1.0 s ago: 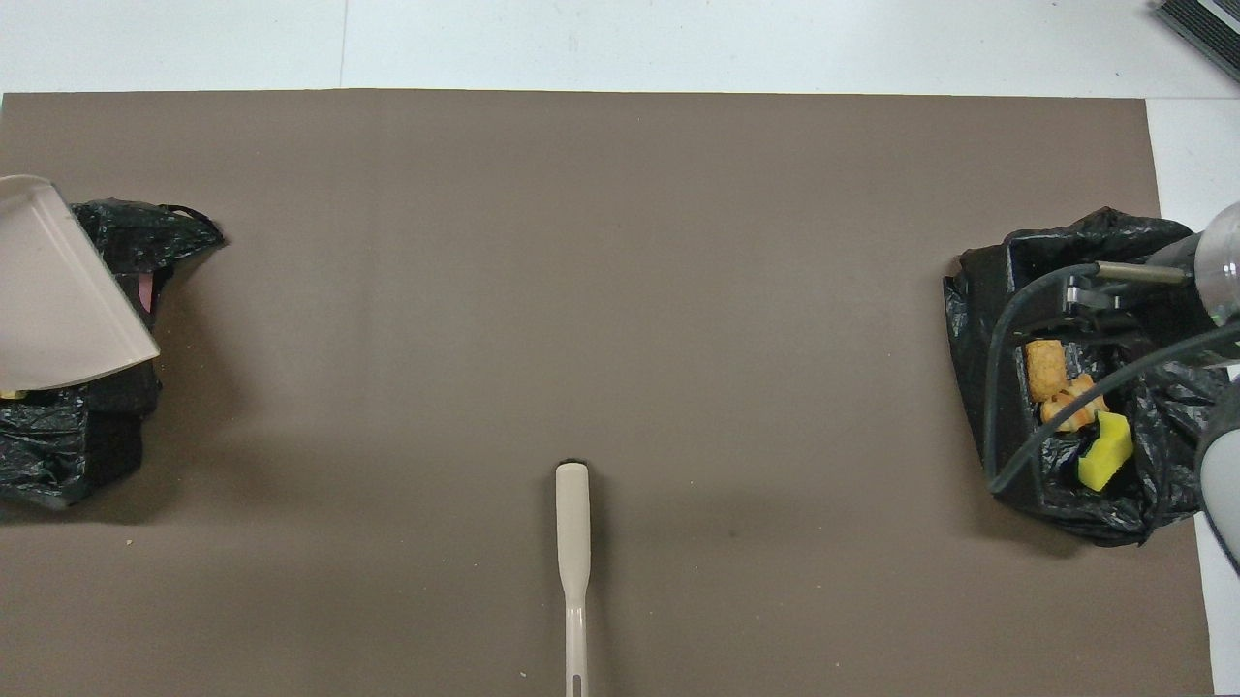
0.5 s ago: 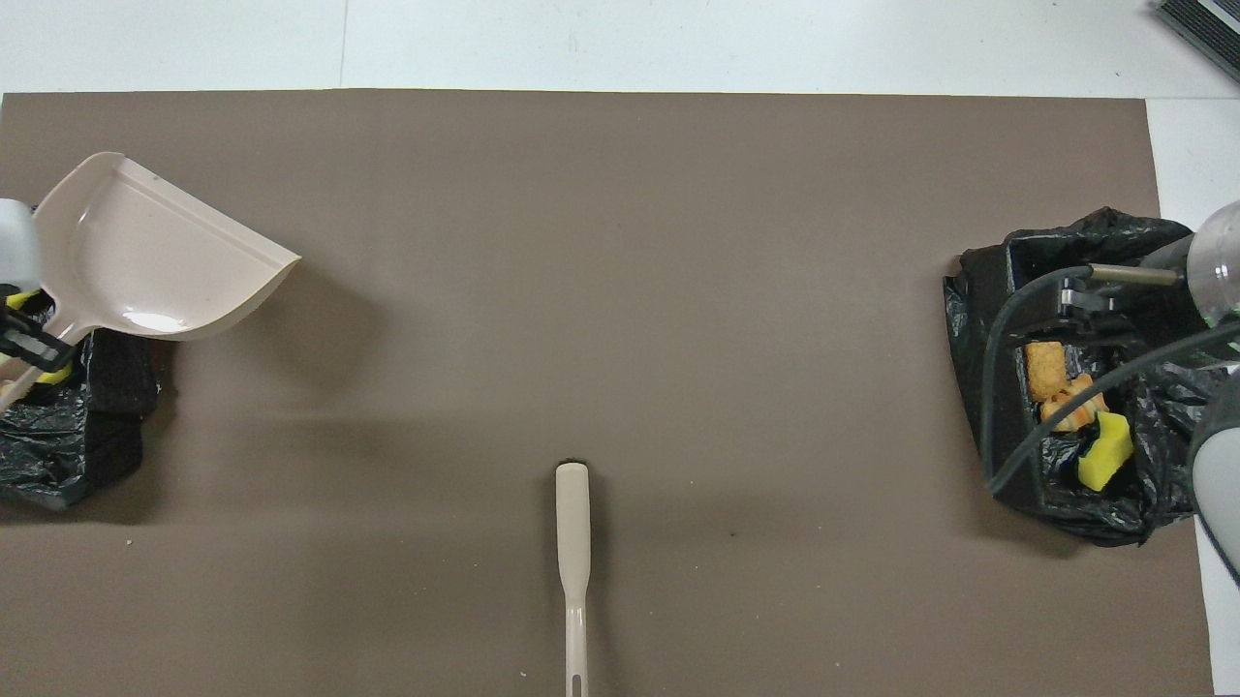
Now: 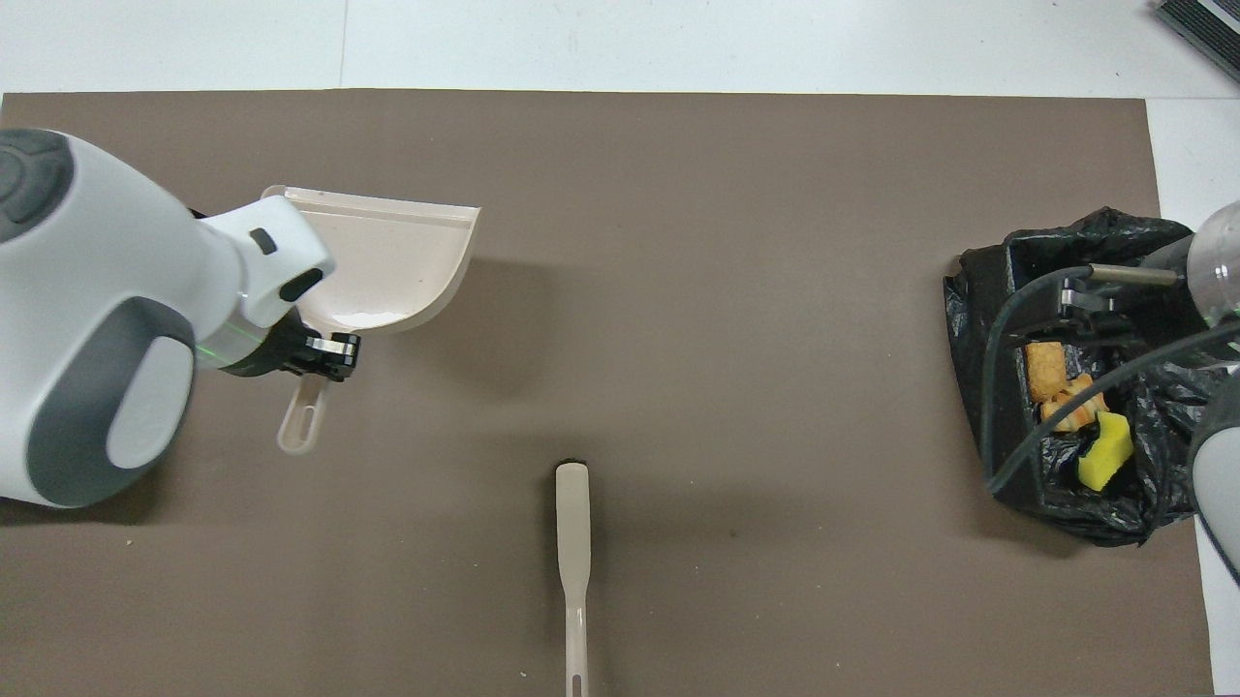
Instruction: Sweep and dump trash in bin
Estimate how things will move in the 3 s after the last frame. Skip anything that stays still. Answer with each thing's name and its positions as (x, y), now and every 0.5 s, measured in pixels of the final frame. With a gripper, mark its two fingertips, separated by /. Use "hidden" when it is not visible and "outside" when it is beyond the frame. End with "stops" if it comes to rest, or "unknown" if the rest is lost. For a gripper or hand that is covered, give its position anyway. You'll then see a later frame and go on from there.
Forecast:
beige dustpan: (362, 275) (479, 297) (554, 310) (563, 312) stops
robot's left gripper: (392, 375)/(363, 371) (530, 385)/(505, 383) (563, 381)/(539, 380) (558, 360)/(485, 361) (431, 297)/(352, 301) (279, 278)/(196, 280) (229, 282)/(140, 283)

